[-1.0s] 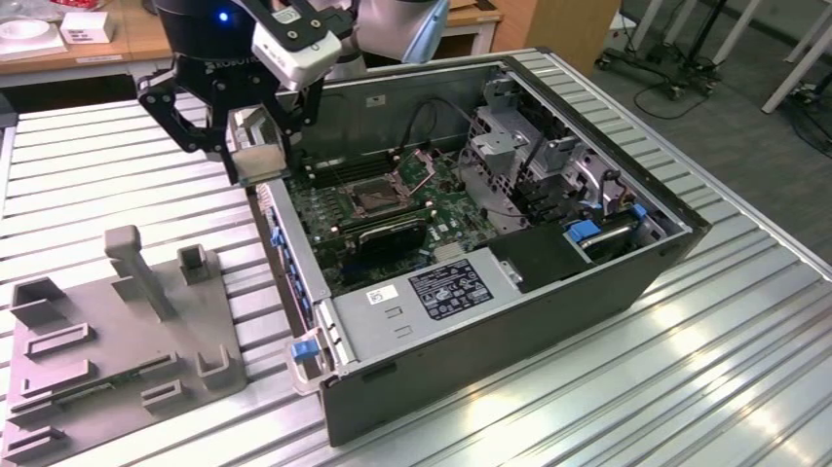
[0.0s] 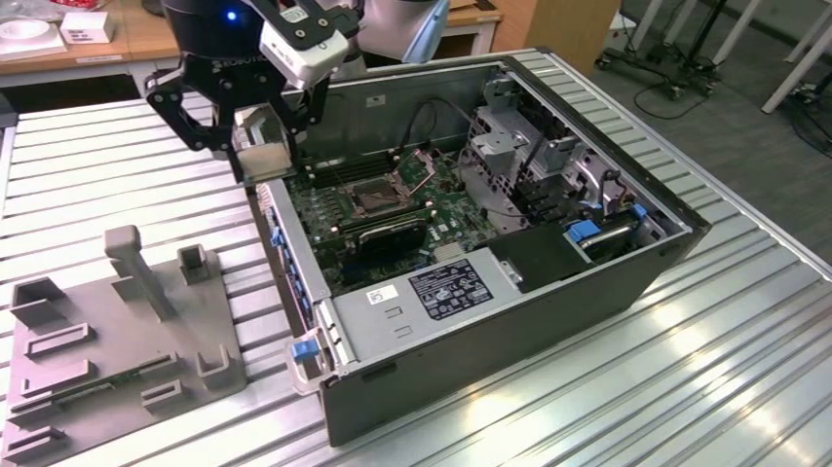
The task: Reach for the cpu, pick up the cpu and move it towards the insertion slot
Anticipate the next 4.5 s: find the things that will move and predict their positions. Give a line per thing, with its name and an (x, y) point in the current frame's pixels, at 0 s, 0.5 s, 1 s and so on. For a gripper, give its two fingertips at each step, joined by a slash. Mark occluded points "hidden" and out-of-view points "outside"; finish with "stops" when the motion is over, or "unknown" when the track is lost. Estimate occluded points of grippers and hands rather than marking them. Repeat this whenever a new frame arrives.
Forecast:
silver square CPU: (265, 161) (267, 160) (270, 159) (273, 158) (276, 157) (279, 156) stops
gripper: (292, 164)/(245, 176) (293, 163)/(247, 175) (297, 162)/(250, 174) (301, 161)/(255, 173) (305, 160)/(260, 171) stops

